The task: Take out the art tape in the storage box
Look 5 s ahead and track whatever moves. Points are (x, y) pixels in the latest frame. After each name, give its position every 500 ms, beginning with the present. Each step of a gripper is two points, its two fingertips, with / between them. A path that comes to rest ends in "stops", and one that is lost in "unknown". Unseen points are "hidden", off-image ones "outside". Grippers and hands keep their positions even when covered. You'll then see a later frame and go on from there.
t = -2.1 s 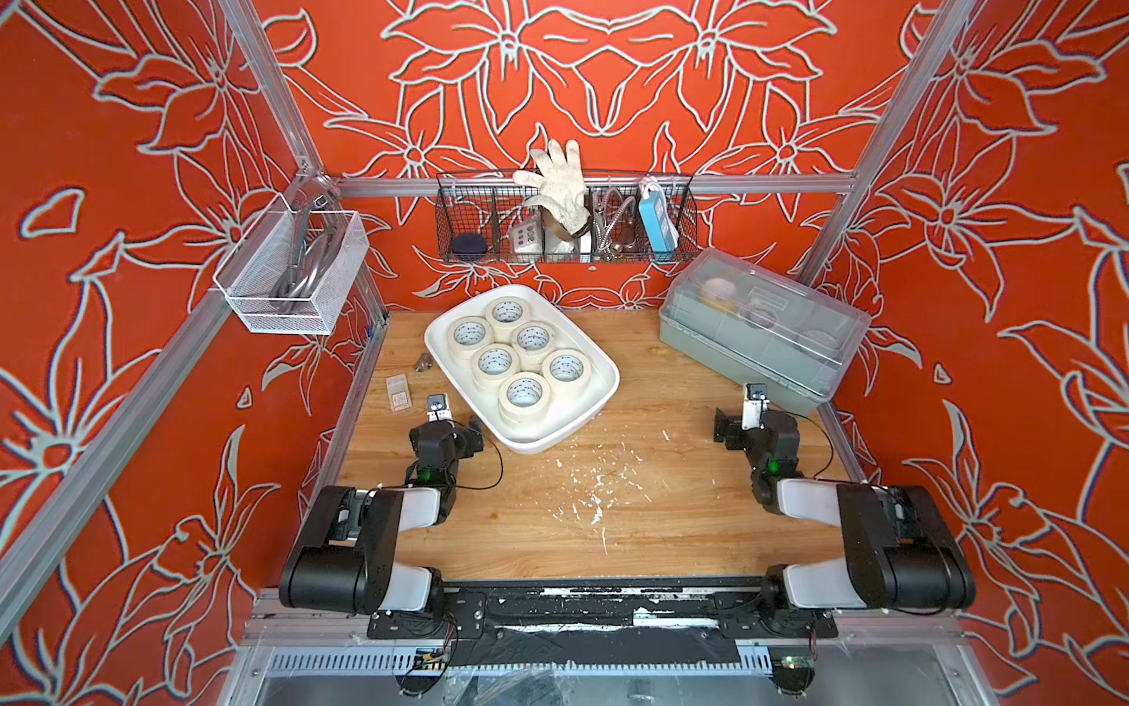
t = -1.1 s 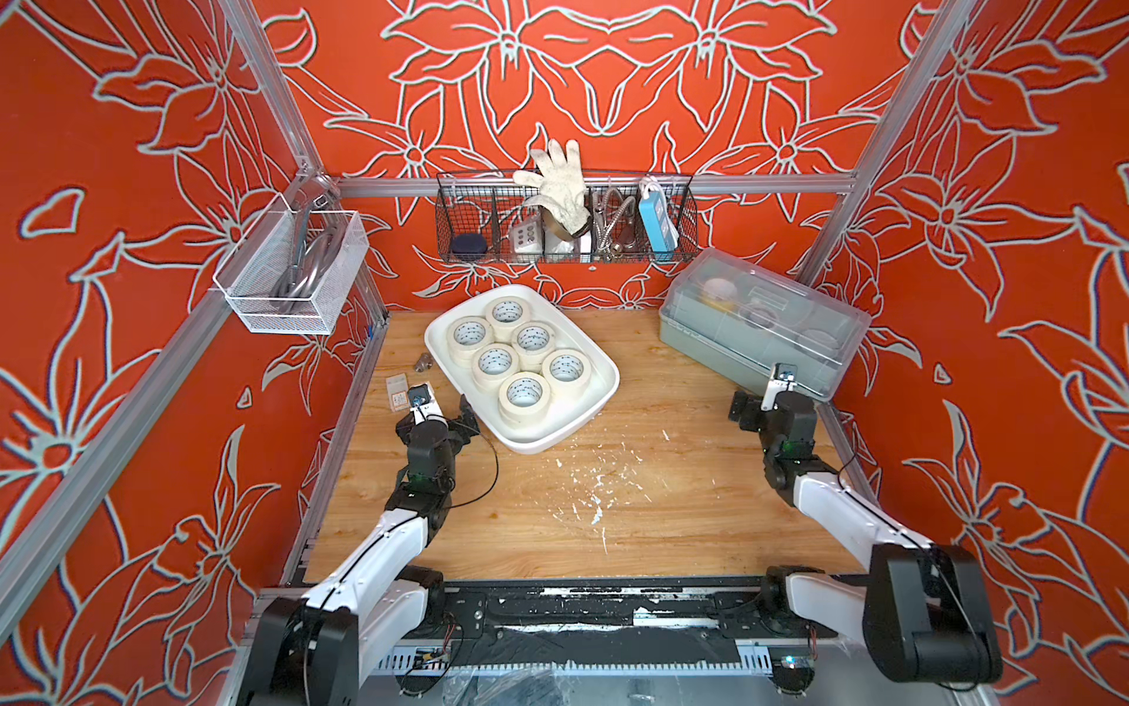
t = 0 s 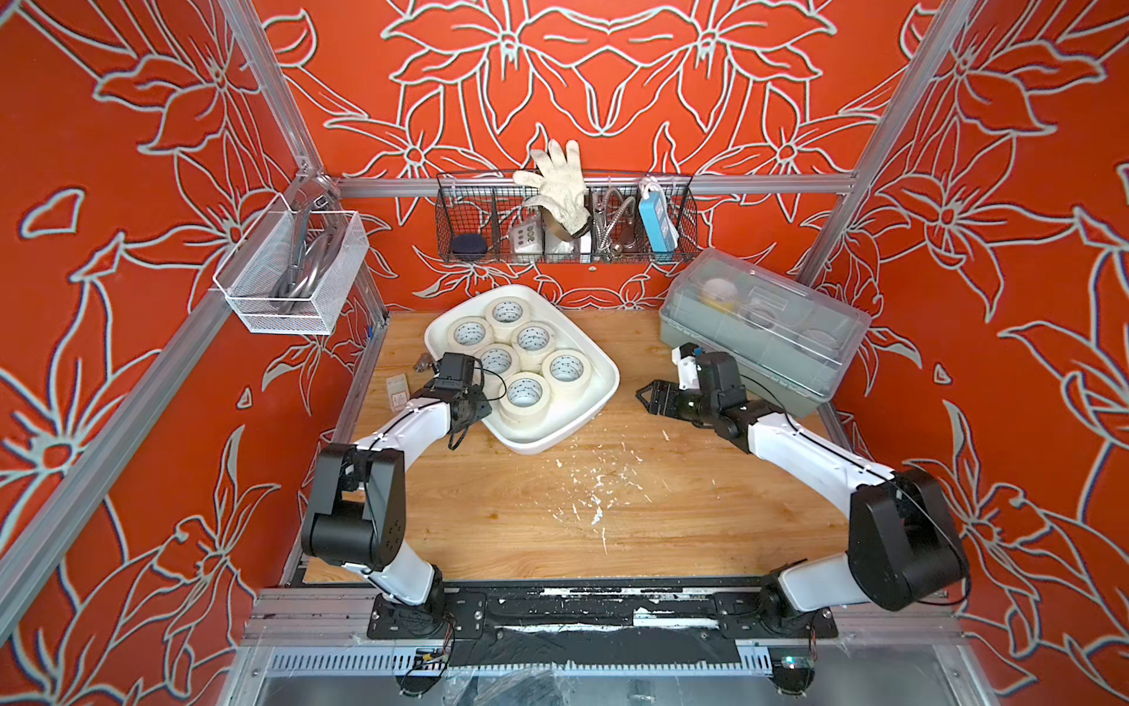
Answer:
white storage box: (522, 367) (525, 377) (551, 387) (588, 400) (595, 399) stops
cream tape roll: (468, 335) (475, 338) (505, 343) (557, 345) (570, 342) stops
cream tape roll: (508, 314) (517, 320) (550, 329) (603, 344) (616, 342) stops
cream tape roll: (534, 342) (539, 351) (566, 363) (608, 381) (619, 381) stops
robot's left gripper: (465, 415)/(481, 406) (470, 414)/(474, 411) (493, 419)/(497, 417) (518, 414)/(523, 413) (526, 408)/(530, 407) (528, 410)/(532, 409) (512, 389)/(539, 381) (499, 377)/(531, 368) stops
robot's right gripper: (638, 393)/(662, 399) (645, 395)/(673, 397) (657, 406)/(686, 407) (658, 410)/(687, 412) (652, 404)/(680, 408) (617, 364)/(644, 368) (587, 348)/(612, 354) (574, 345)/(598, 353) stops

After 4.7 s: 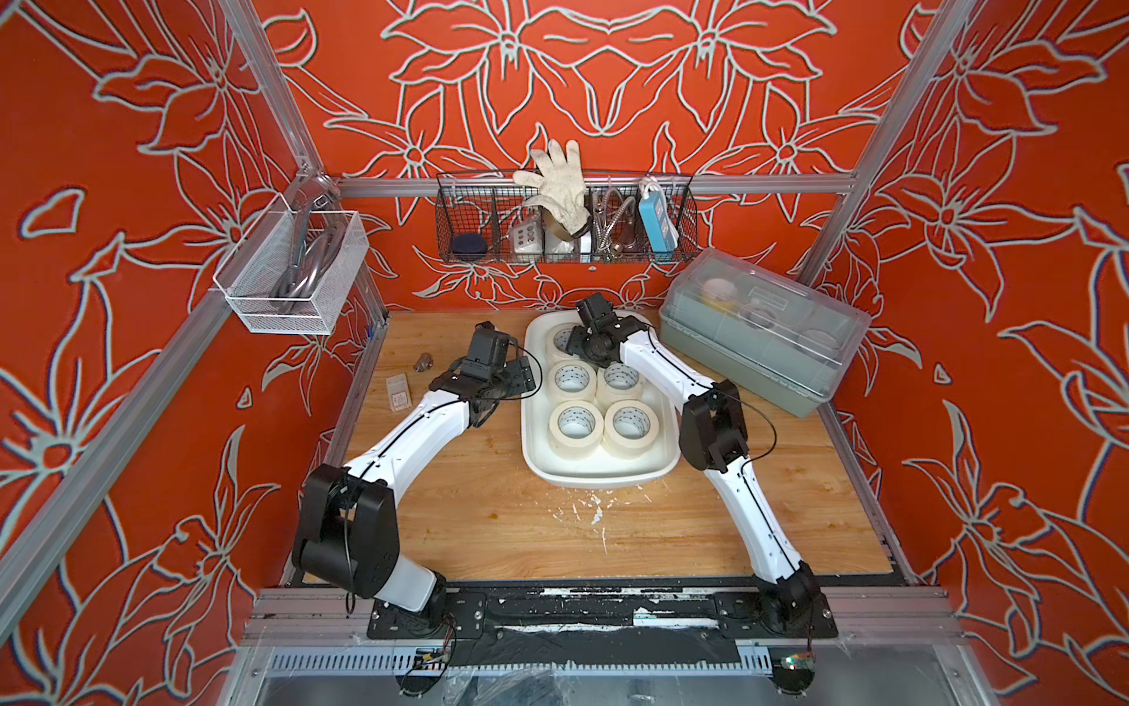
cream tape roll: (570, 342) (564, 342) (572, 341) (582, 342) (598, 365) (600, 375) (601, 383) (589, 367) (556, 367) (518, 370) (497, 372)
robot's left gripper: (497, 380)/(530, 371) (498, 380)/(531, 372) (503, 368)/(536, 359) (521, 364)/(554, 361) (552, 362)/(583, 364) (575, 372)/(595, 376) (583, 377)/(589, 378) (571, 363)/(579, 364) (501, 350)/(509, 349) (470, 371)/(477, 368) (475, 376)/(481, 374)
robot's right gripper: (571, 346)/(592, 355) (578, 346)/(587, 350) (587, 342)/(594, 344) (599, 338)/(607, 338) (613, 363)/(621, 362) (618, 377)/(626, 376) (617, 375)/(628, 374) (607, 346)/(633, 342) (603, 337)/(628, 333) (600, 356)/(623, 353) (596, 359)/(619, 356)

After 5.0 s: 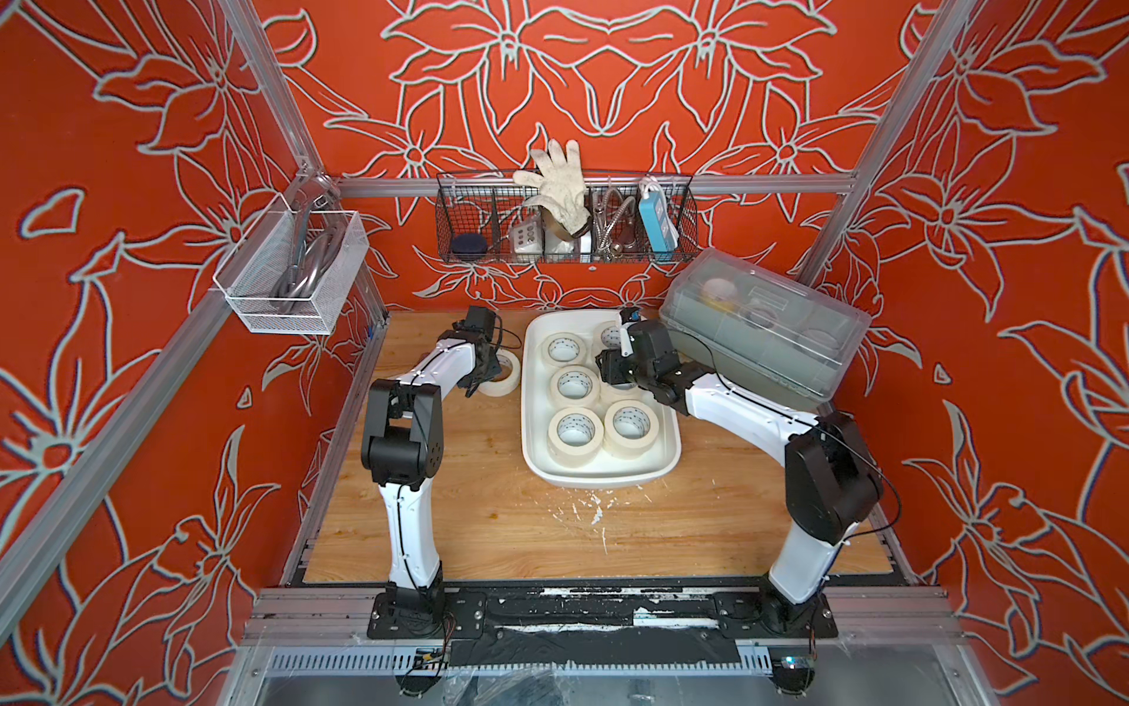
robot's left gripper: (475, 376)/(482, 374) (478, 380)/(488, 376) (472, 374)/(491, 366) (462, 355)/(489, 342) (476, 373)/(507, 356) (483, 375)/(517, 360) (482, 376)/(518, 362) (480, 375)/(516, 362) (480, 374)/(516, 362) (482, 374)/(518, 362) (501, 373)/(538, 364)
robot's right gripper: (596, 359)/(619, 356) (596, 358)/(618, 357) (605, 357)/(627, 358) (619, 336)/(644, 344) (627, 333)/(652, 347) (625, 342)/(647, 354) (630, 340)/(648, 350) (631, 342)/(644, 350) (636, 344)/(643, 348) (648, 321)/(656, 324) (649, 353)/(657, 354)

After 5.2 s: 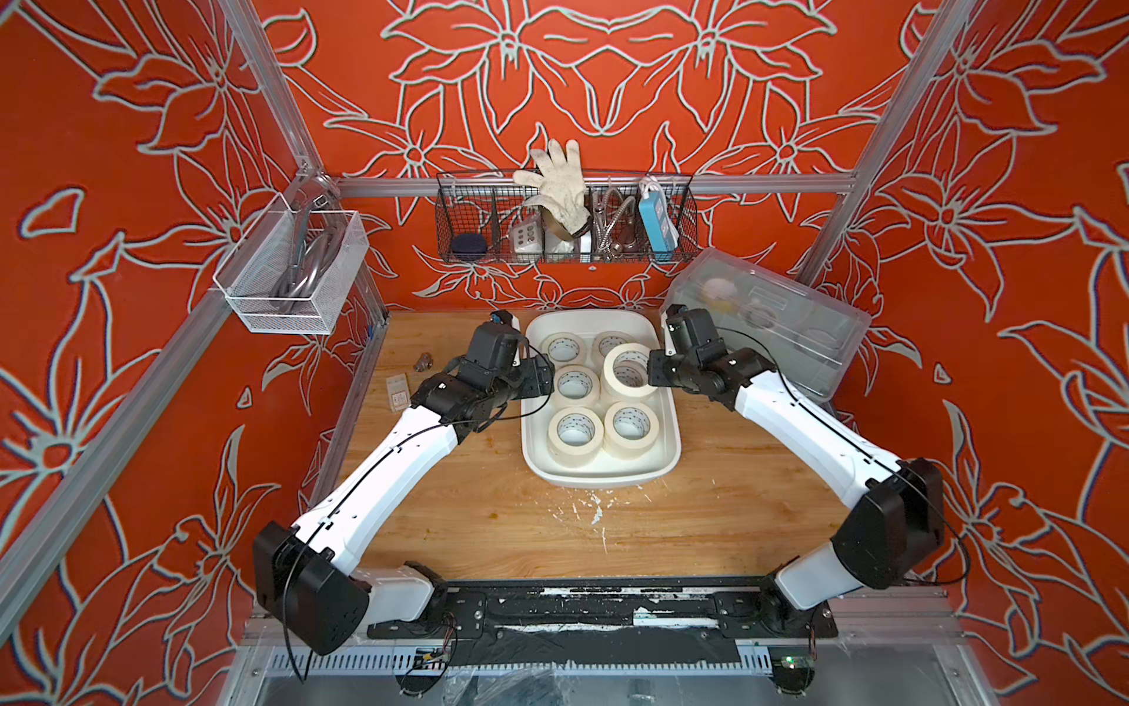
cream tape roll: (630, 371) (633, 395) (631, 398) (630, 399) (617, 394) (514, 361) (473, 380) (458, 380) stops
robot's left gripper: (515, 374)/(553, 369) (560, 379)/(596, 384) (598, 393)/(627, 401) (610, 395)/(621, 398) (594, 389)/(601, 390) (489, 361)/(496, 359) (448, 387)/(454, 383) (433, 388)/(439, 384) (436, 377)/(441, 373) (436, 383)/(442, 379) (431, 390)/(449, 378)
robot's right gripper: (650, 365)/(659, 365) (652, 388)/(661, 387) (651, 391)/(660, 390) (650, 395)/(659, 394) (647, 381)/(673, 378) (649, 377)/(676, 374) (638, 385)/(664, 381) stops

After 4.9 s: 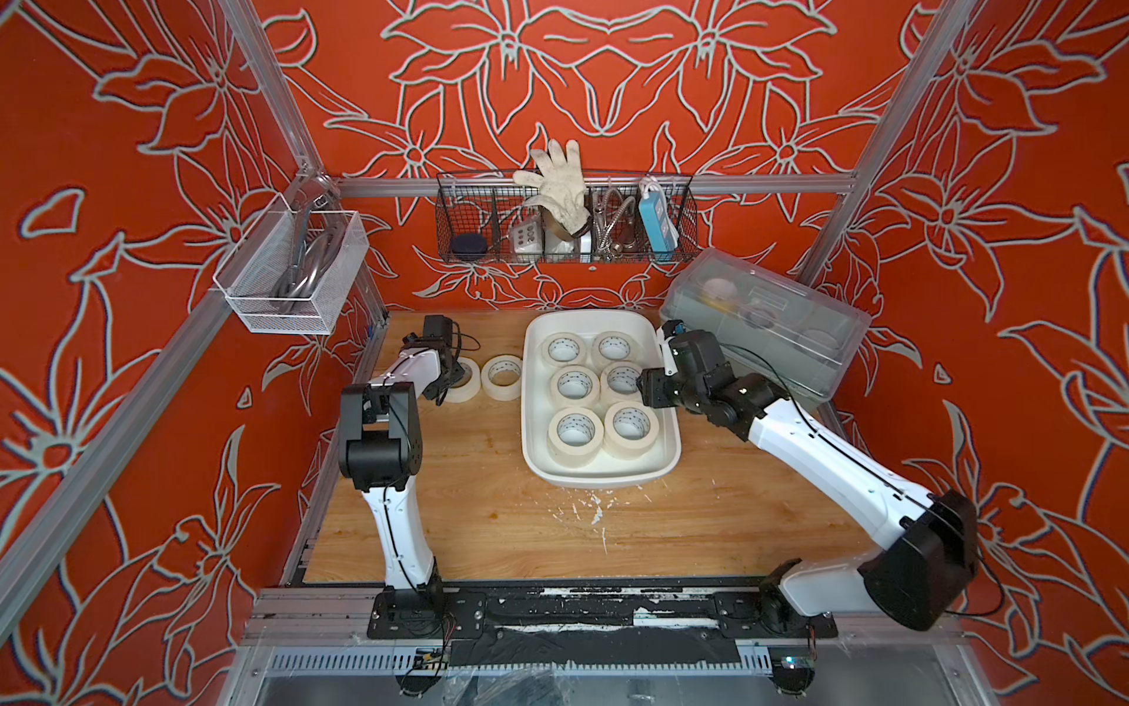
cream tape roll: (623, 381) (623, 381) (623, 381) (623, 381) (623, 380) (624, 373) (622, 366) (617, 395) (609, 407) (603, 408) (584, 404)
robot's left gripper: (432, 389)/(448, 378) (444, 375)/(479, 358) (481, 366)/(524, 354) (505, 381)/(550, 374) (503, 381)/(548, 373) (507, 382)/(552, 375) (536, 376)/(580, 379) (569, 392)/(605, 403) (575, 400)/(604, 410) (584, 405)/(590, 406) (556, 396)/(563, 397)
robot's right gripper: (638, 381)/(664, 379) (639, 383)/(664, 384) (636, 397)/(661, 401) (630, 386)/(654, 392) (632, 382)/(648, 388) (642, 373)/(649, 375) (638, 362)/(646, 363) (635, 393)/(644, 392) (627, 403)/(636, 402) (622, 405)/(633, 403) (616, 396)/(643, 391)

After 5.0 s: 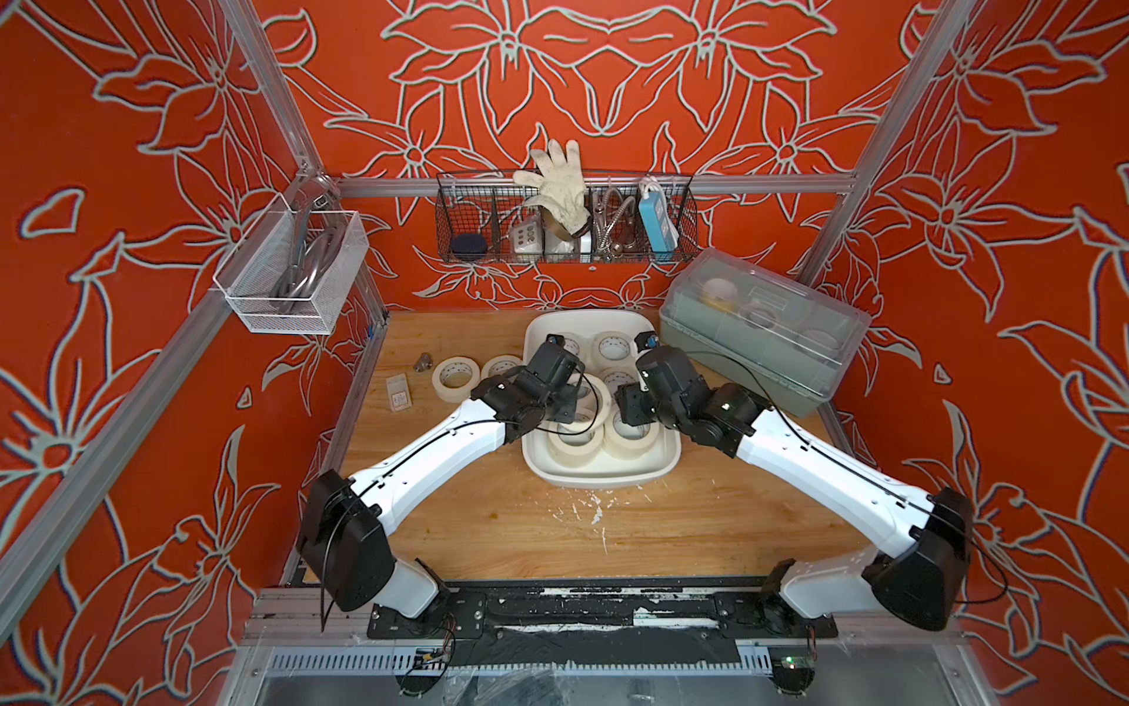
cream tape roll: (584, 404) (494, 379) (464, 411) (476, 425) (499, 431) stops
robot's left gripper: (556, 396)/(563, 397) (467, 388)/(474, 385) (436, 426)/(442, 421) (453, 438)/(459, 434) (481, 437)/(486, 434) (486, 432)/(492, 428) (484, 431)/(496, 425) (471, 415)/(497, 402) (456, 397)/(496, 375) (475, 385)/(515, 365) (495, 390)/(536, 374)
robot's right gripper: (616, 396)/(643, 391) (614, 391)/(641, 386) (612, 393)/(639, 388) (615, 399)/(642, 395) (622, 402)/(649, 399) (629, 405)/(655, 403) (629, 405)/(656, 403) (625, 403)/(650, 402) (606, 387)/(631, 386) (585, 375)/(610, 374) (580, 381)/(604, 379)

